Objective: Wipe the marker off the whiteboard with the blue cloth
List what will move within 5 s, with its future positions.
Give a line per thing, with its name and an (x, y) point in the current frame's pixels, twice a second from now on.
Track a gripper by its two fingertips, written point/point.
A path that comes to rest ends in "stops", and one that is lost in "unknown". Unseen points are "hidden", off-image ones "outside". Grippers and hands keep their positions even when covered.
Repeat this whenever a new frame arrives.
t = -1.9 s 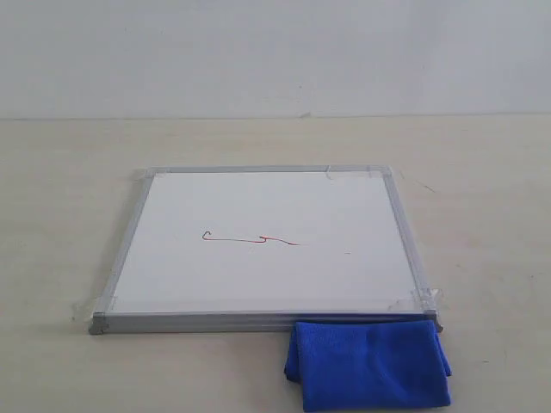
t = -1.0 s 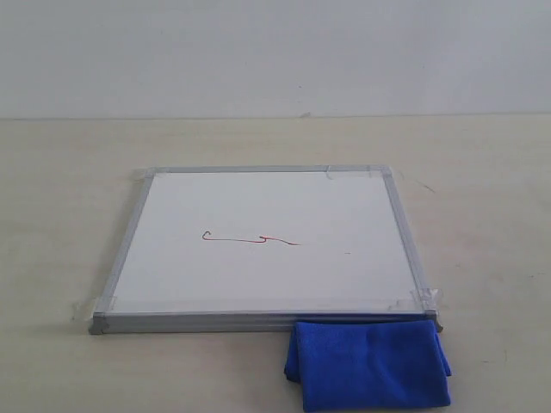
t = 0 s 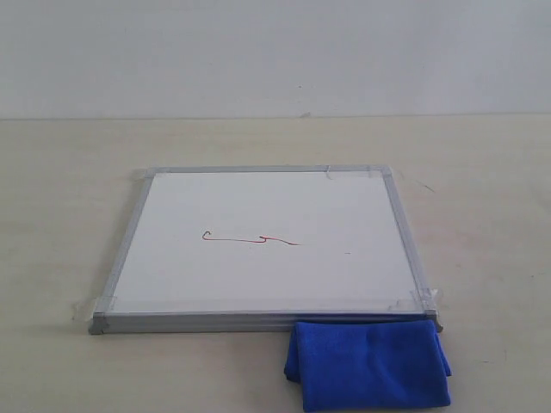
robot's right gripper: outside outside outside outside (437, 223)/(438, 222) (360, 357)/(352, 283) (373, 385)/(358, 313) (371, 387)/(359, 317) (383, 387)/(365, 316) (382, 396)/(368, 308) (377, 409)/(364, 322)

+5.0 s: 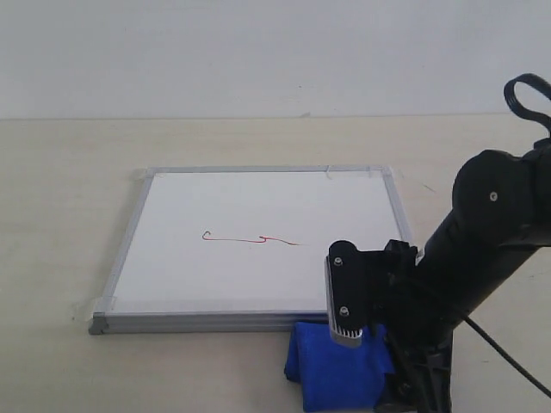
blue cloth: (369, 365) (368, 366) (366, 389) (304, 222) (286, 238) (268, 253) (259, 262) (284, 241) (308, 220) (226, 250) (288, 220)
robot's right gripper: (377, 409)/(364, 322) (374, 408)/(365, 336) (370, 409)/(368, 396) (302, 234)/(308, 225) (307, 207)/(314, 202) (306, 242)/(313, 237) (248, 286)/(253, 277) (321, 236)/(327, 229) (305, 231)/(311, 225) (221, 264)/(228, 258) (279, 233)/(285, 226)

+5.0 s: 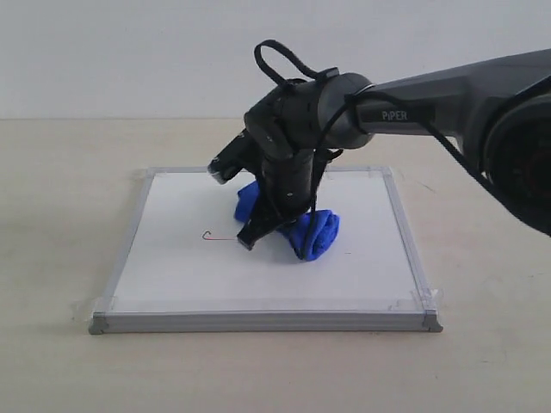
blue cloth: (288, 220) (292, 220) (250, 231) (265, 217) (255, 216) (210, 231) (212, 227) (168, 246) (188, 239) (215, 223) (224, 212)
robot's right gripper: (279, 233)/(285, 226) (264, 232)/(270, 226) (232, 254)/(237, 247) (290, 210)/(296, 204) (209, 251)/(215, 244) (234, 234)/(239, 227) (244, 209)/(249, 203) (168, 254)/(174, 246) (232, 211)/(238, 205) (188, 250)/(195, 244) (199, 235)/(205, 229)

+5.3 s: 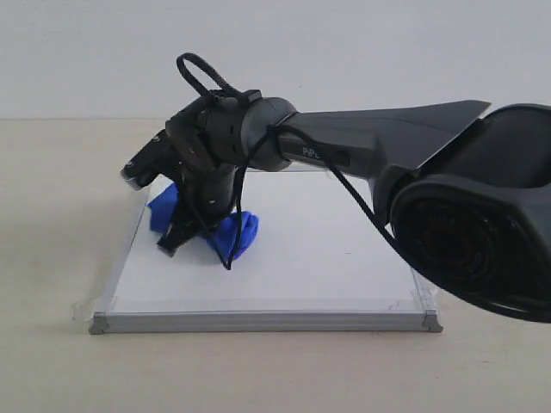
blue cloth: (202, 222) (194, 226) (186, 230) (227, 218) (225, 220) (259, 210) (357, 191) (452, 222) (442, 234) stops
robot's right gripper: (200, 232)/(206, 225) (164, 248)/(169, 240) (231, 213)/(235, 206) (221, 219)/(226, 211) (187, 264)/(193, 257) (218, 188)/(226, 182) (371, 181)/(380, 177) (440, 227)/(451, 227) (428, 237)/(439, 237) (412, 237)/(456, 235) (432, 203)/(450, 202)

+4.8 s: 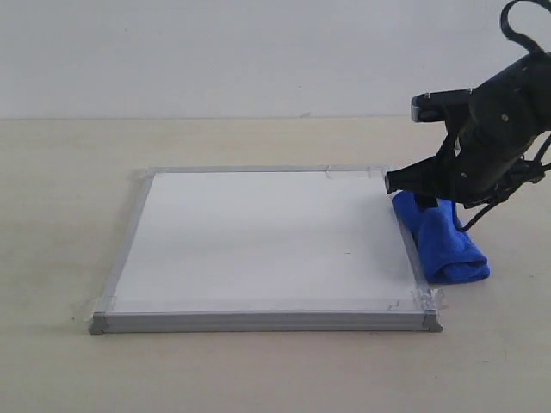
robot's right gripper: (417, 207)/(461, 204) (441, 222)/(441, 222) (437, 241)/(437, 241) (452, 187)/(452, 187) (468, 163)/(468, 163) (501, 142)/(501, 142) (526, 165)/(526, 165) outside outside outside outside

